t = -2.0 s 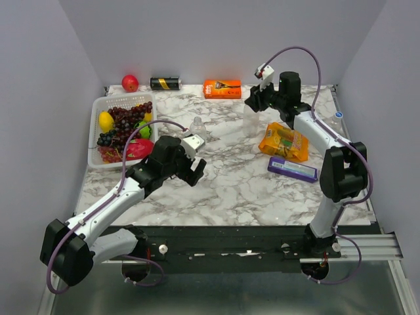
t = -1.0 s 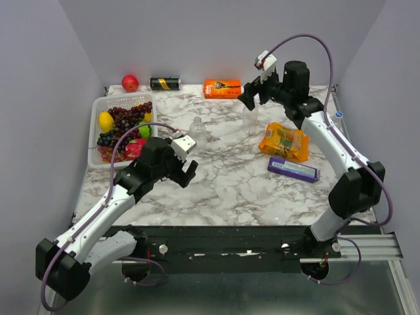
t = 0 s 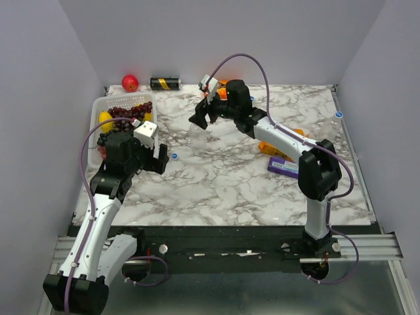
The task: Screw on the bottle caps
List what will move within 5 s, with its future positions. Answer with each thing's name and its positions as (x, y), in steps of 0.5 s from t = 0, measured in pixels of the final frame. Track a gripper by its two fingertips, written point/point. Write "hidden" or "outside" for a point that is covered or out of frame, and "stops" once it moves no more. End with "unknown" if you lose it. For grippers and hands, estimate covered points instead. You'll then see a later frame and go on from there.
clear plastic bottle: (198, 135) (200, 136) (198, 137) (196, 137) (196, 137) (191, 135) (133, 115) (121, 118) (116, 121) (115, 122) (115, 127)
robot's left gripper: (147, 148)/(168, 157) (154, 147)/(173, 157) (170, 148)/(186, 160) (187, 147)/(201, 160) (193, 148)/(203, 160) (191, 151)/(199, 160) (138, 132)/(153, 133) (126, 138)/(141, 137) (124, 142)/(139, 140) stops
robot's right gripper: (189, 119)/(198, 105) (192, 117)/(194, 114) (191, 119)/(193, 115) (189, 121)/(191, 118) (189, 118)/(191, 115) (190, 114)/(194, 106) (195, 118)/(199, 109) (172, 140)/(182, 130) (168, 151)/(178, 143) (167, 155)/(175, 149) (169, 155)/(178, 147)

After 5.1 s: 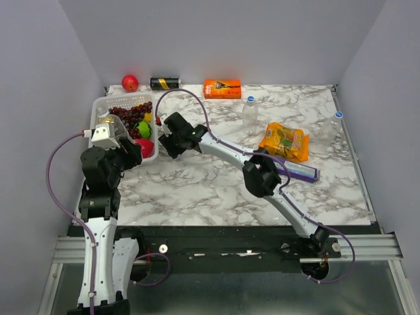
clear plastic bottle: (115, 128) (112, 131) (114, 130) (116, 129) (124, 125) (140, 122) (144, 117) stops
robot's left gripper: (124, 147)/(139, 144) (121, 148)/(135, 145) (122, 149)/(137, 145) (125, 146)/(139, 144) (131, 142)/(144, 140) (149, 140)/(160, 141) (153, 136)/(164, 138) stops
robot's right gripper: (170, 155)/(178, 148) (172, 156)/(178, 148) (176, 160)/(182, 154) (189, 167)/(193, 164) (222, 175)/(224, 173) (228, 187)/(235, 173) (211, 160)/(216, 146) (213, 169)/(217, 157) (216, 168)/(220, 159) stops

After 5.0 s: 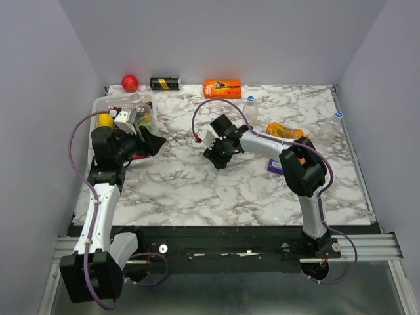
clear plastic bottle: (144, 117) (144, 117) (156, 124) (186, 138) (205, 164) (214, 173) (212, 173) (210, 175) (211, 172) (210, 171) (189, 158)
blue bottle cap: hidden hidden hidden (229, 148) (241, 158) (238, 167) (233, 169) (230, 168) hidden (230, 159) hidden
robot's left gripper: (154, 135)/(165, 138) (154, 136)/(165, 138) (156, 137)/(166, 138) (183, 150)/(191, 159) (206, 173)/(206, 188) (210, 174)/(210, 189) (209, 175)/(210, 190) (207, 176)/(208, 191) (210, 170)/(213, 185) (210, 169)/(212, 184) (194, 168)/(200, 182)
robot's right gripper: (217, 168)/(220, 160) (218, 168)/(221, 161) (218, 167)/(221, 162) (226, 156)/(228, 149) (241, 165)/(239, 156) (237, 172)/(234, 162) (231, 174)/(228, 164) (229, 172)/(225, 162) (227, 167)/(223, 159) (229, 164)/(225, 157) (237, 173)/(233, 167)

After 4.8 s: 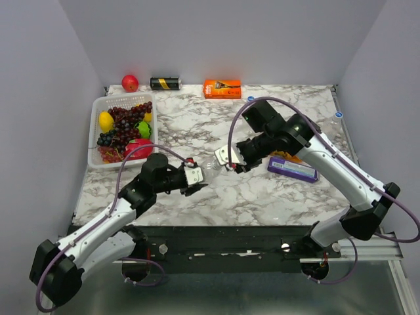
clear plastic bottle: (207, 170) (161, 140) (140, 136) (138, 135) (137, 131) (140, 122) (150, 114) (153, 112) (155, 112) (155, 112) (158, 113)
robot's left gripper: (205, 169)/(209, 184) (160, 157)/(172, 163) (140, 152)/(155, 155) (137, 151)/(152, 153) (137, 149)/(152, 152) (142, 134)/(157, 137) (151, 130)/(165, 135) (154, 130)/(168, 135) (155, 130)/(169, 135) stops
robot's right gripper: (234, 169)/(231, 162) (244, 182)/(241, 177) (250, 184)/(248, 180) (244, 188)/(241, 183) (239, 191)/(235, 182) (223, 179)/(224, 161) (239, 192)/(236, 175) (240, 187)/(237, 174) (243, 190)/(240, 180) stops

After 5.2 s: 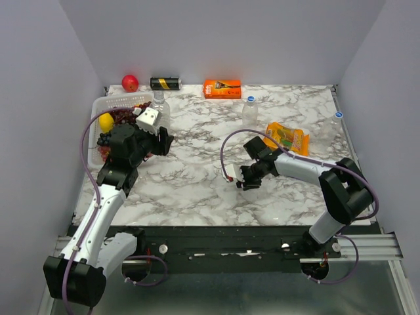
clear plastic bottle: (159, 113) (192, 148) (213, 174) (218, 183) stops
blue bottle cap: hidden hidden (244, 162) (236, 170) (231, 172) (231, 173) (230, 172) (231, 174) (231, 176) hidden hidden
robot's left gripper: (160, 130)/(173, 136) (198, 159)/(207, 169) (215, 177)/(220, 190) (220, 181)/(223, 196) (221, 181)/(224, 196) (221, 182)/(224, 196) (221, 182)/(224, 196) (220, 180)/(224, 194) (218, 183)/(222, 197) stops
robot's right gripper: (244, 188)/(243, 182) (246, 169)/(245, 162) (245, 165)/(243, 157) (237, 174)/(234, 166) (232, 176)/(228, 168) (230, 175)/(226, 167) (229, 175)/(224, 167) (231, 177)/(227, 170) (236, 180)/(232, 173) (232, 177)/(229, 170) (230, 177)/(226, 169)

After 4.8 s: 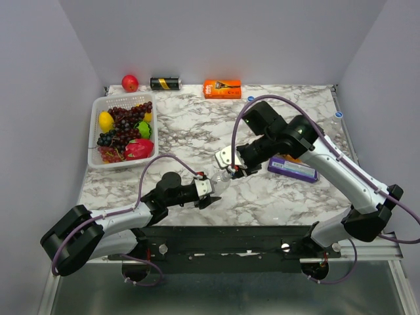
clear plastic bottle: (219, 183) (218, 183) (216, 179) (213, 173) (210, 167) (211, 165) (219, 172) (218, 179) (218, 179) (216, 178) (214, 175)
blue bottle cap: hidden (225, 173) hidden hidden hidden hidden (227, 161) (231, 171) (230, 171) (229, 169) (227, 165)
robot's left gripper: (218, 183)/(222, 197) (218, 182)/(222, 196) (214, 179)/(220, 191) (205, 170)/(214, 179) (204, 168)/(214, 177) (210, 165)/(220, 174) (218, 174)/(224, 187) (218, 178)/(222, 191) (217, 177)/(221, 191) stops
robot's right gripper: (232, 177)/(228, 170) (228, 177)/(224, 170) (223, 172)/(220, 165) (214, 157)/(216, 151) (210, 150)/(215, 143) (211, 148)/(220, 128) (240, 172)/(231, 146) (238, 178)/(223, 160) (240, 181)/(225, 167) (239, 183)/(223, 167) (239, 181)/(224, 163)

